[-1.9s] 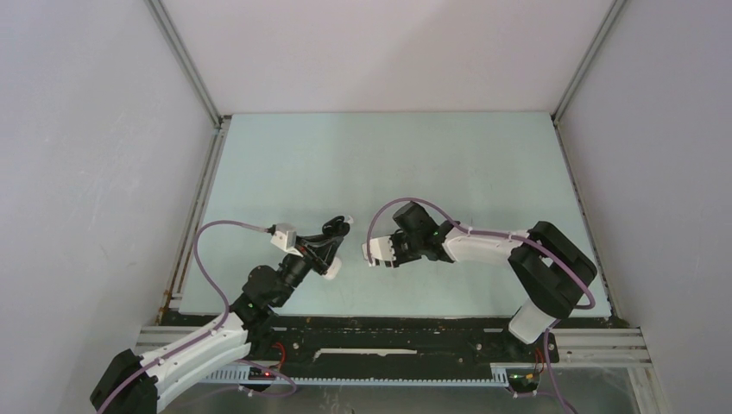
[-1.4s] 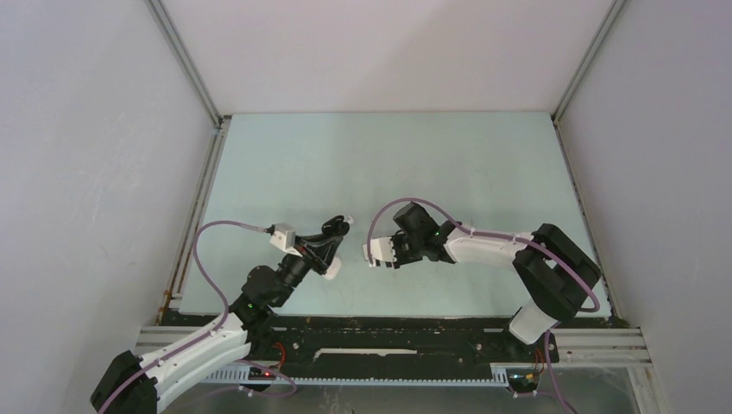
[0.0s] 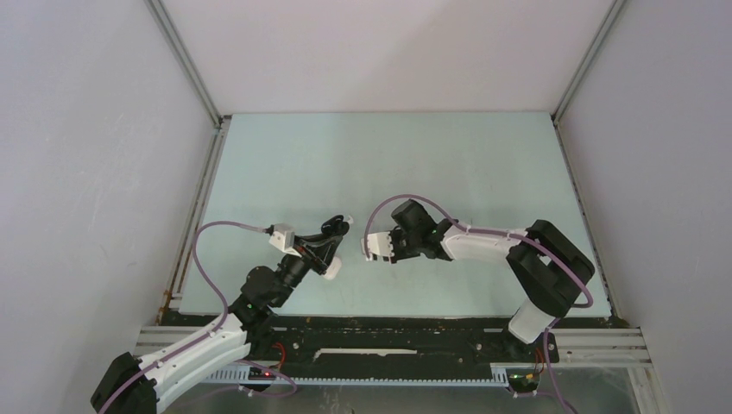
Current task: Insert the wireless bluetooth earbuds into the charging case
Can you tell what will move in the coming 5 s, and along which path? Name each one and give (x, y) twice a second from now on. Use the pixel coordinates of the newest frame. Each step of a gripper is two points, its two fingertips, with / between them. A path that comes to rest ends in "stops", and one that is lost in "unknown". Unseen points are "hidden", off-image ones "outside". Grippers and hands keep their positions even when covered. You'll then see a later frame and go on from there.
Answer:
black charging case: (335, 225) (335, 225) (351, 240) (386, 276) (388, 278) (388, 278) (388, 278) (388, 277) (387, 274) (387, 267) (408, 251)
robot's left gripper: (335, 233)/(340, 235) (335, 233)/(340, 235) (349, 245)/(353, 248) (383, 281)/(384, 285) (386, 282)/(386, 287) (385, 281)/(386, 286) (385, 280)/(386, 285) (385, 279)/(386, 284) (385, 280)/(386, 285) (381, 271)/(382, 275) (410, 244)/(413, 244)
robot's right gripper: (398, 248)/(397, 242) (396, 242)/(396, 241) (395, 244)/(395, 244) (392, 265)/(392, 264) (384, 278)/(384, 277) (380, 276)/(380, 276) (381, 276)/(381, 275) (383, 280)/(382, 272) (397, 282)/(394, 250) (404, 296)/(398, 262) (457, 209)/(482, 193)

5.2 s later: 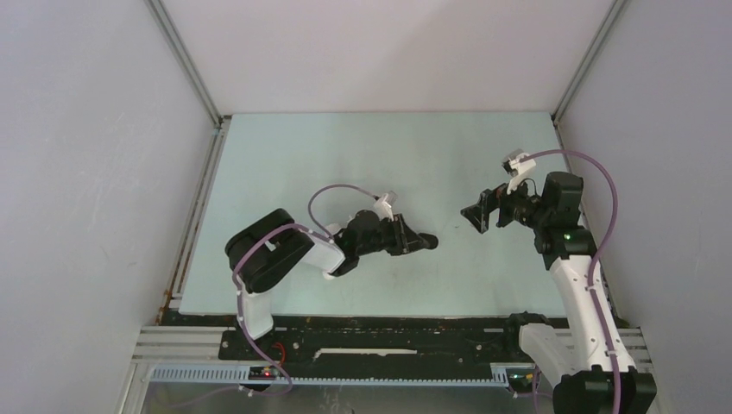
black charging case: (427, 240) (420, 240) (413, 240) stops
white charging case: (333, 231) hidden hidden hidden hidden hidden hidden hidden (388, 228) (404, 225) (412, 224)
robot's left gripper: (425, 244)/(428, 244) (425, 244)/(431, 243) (370, 232)/(385, 234) (321, 255)/(339, 257) (315, 250)/(333, 249) (326, 237)/(343, 236) (332, 234)/(344, 233) (350, 234)/(362, 235) (387, 233)/(397, 236) (404, 230)/(414, 234) (410, 232)/(420, 236)
robot's right gripper: (462, 210)/(487, 193) (459, 214)/(483, 196) (458, 217)/(480, 197) (457, 220)/(477, 198) (456, 222)/(476, 200) (456, 223)/(476, 201) (456, 225)/(475, 202) (454, 224)/(473, 203) (424, 231)/(437, 216) (414, 230)/(424, 220) (411, 229)/(419, 223)

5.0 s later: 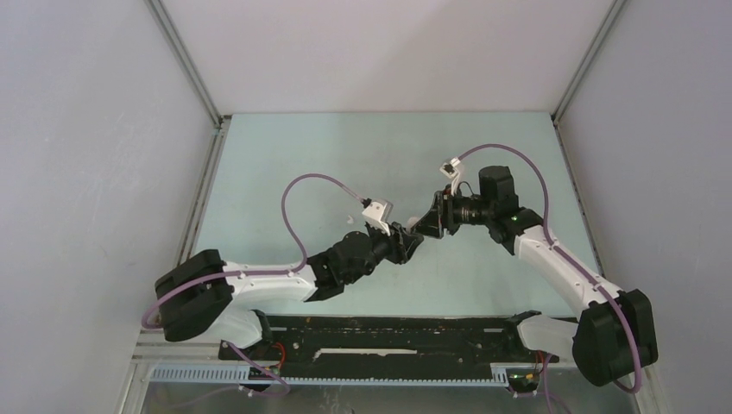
white charging case: (413, 224) (413, 223) (417, 232) hidden (437, 264) (437, 264) (437, 264) (437, 265) (435, 266) (429, 264) (426, 264)
robot's left gripper: (411, 232)/(422, 236) (410, 229)/(422, 234) (382, 238)/(399, 245) (325, 240)/(353, 240) (319, 241)/(348, 240) (349, 252)/(374, 254) (368, 258)/(391, 262) (372, 261)/(394, 264) (384, 260)/(402, 260) (421, 273)/(427, 272) (426, 268)/(430, 267)
robot's right gripper: (411, 229)/(418, 224) (414, 227)/(415, 226) (418, 235)/(420, 230) (438, 263)/(439, 257) (436, 285)/(438, 251) (445, 261)/(446, 237) (444, 276)/(437, 253) (444, 277)/(436, 256) (443, 272)/(440, 257) (435, 271)/(434, 254) (431, 272)/(431, 256)

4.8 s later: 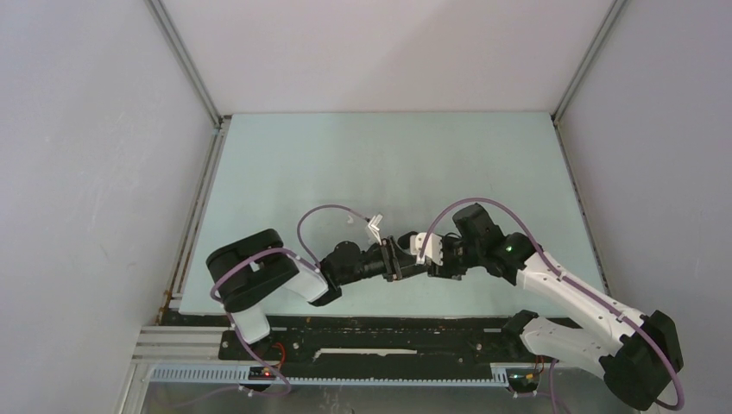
white charging case: (426, 264) (426, 264) (426, 266) (422, 278) stops
robot's left gripper: (425, 268)/(430, 267) (428, 268)/(430, 267) (426, 267)/(428, 268) (421, 280)/(422, 285) (418, 285)/(420, 290) (420, 284)/(421, 289) stops
robot's right gripper: (433, 271)/(432, 255) (430, 274)/(429, 257) (430, 267)/(435, 238) (434, 275)/(432, 261) (430, 291)/(426, 275) (425, 287)/(423, 278) (425, 284)/(424, 277) stops

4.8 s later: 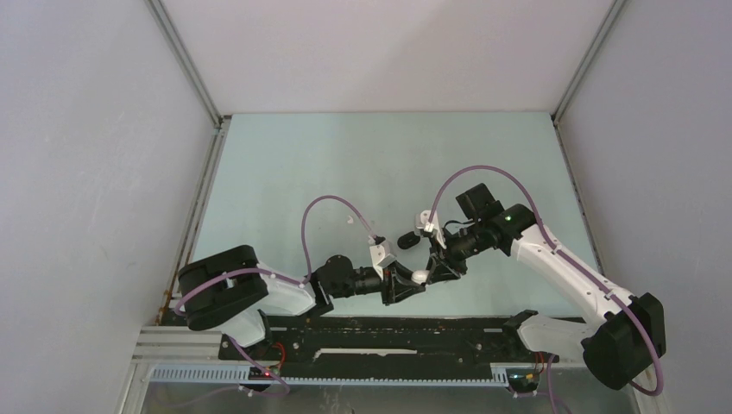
white charging case: (420, 277) (420, 277) (420, 277) (420, 277) (420, 277) (421, 277) (416, 269) (385, 248) (343, 234) (320, 226) (319, 228)
robot's left gripper: (424, 281)/(426, 288) (423, 280)/(426, 288) (423, 280)/(426, 288) (423, 279)/(426, 286) (425, 283)/(426, 287) (425, 283)/(425, 287) (424, 284)/(425, 288) (384, 246)/(386, 249) (342, 240)/(345, 242) (323, 233)/(326, 234) (323, 235)/(327, 236)
robot's right gripper: (427, 279)/(426, 273) (426, 279)/(426, 272) (426, 279)/(426, 272) (426, 280)/(425, 273) (426, 280)/(425, 270) (428, 275)/(428, 264) (433, 254)/(436, 241) (430, 223)/(440, 202) (404, 222)/(408, 216) (375, 214)/(383, 206) (366, 240)/(376, 230)

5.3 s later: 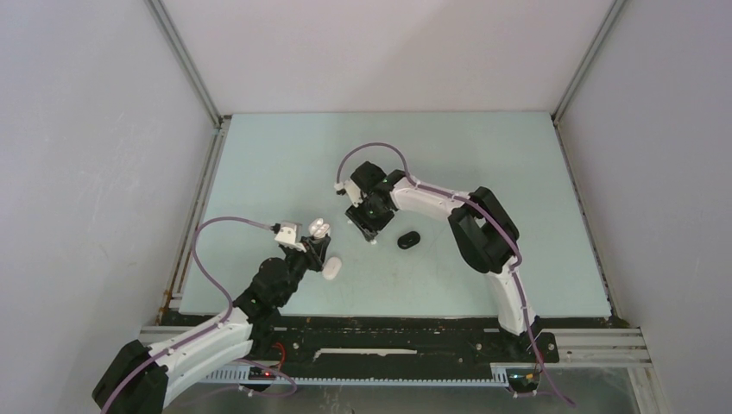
robot's right gripper: (368, 240)/(377, 230) (380, 243)/(387, 233) (383, 234)/(392, 224) (368, 241)/(377, 231) (374, 242)/(383, 231) (383, 235)/(392, 225) (378, 233)/(384, 227) stops

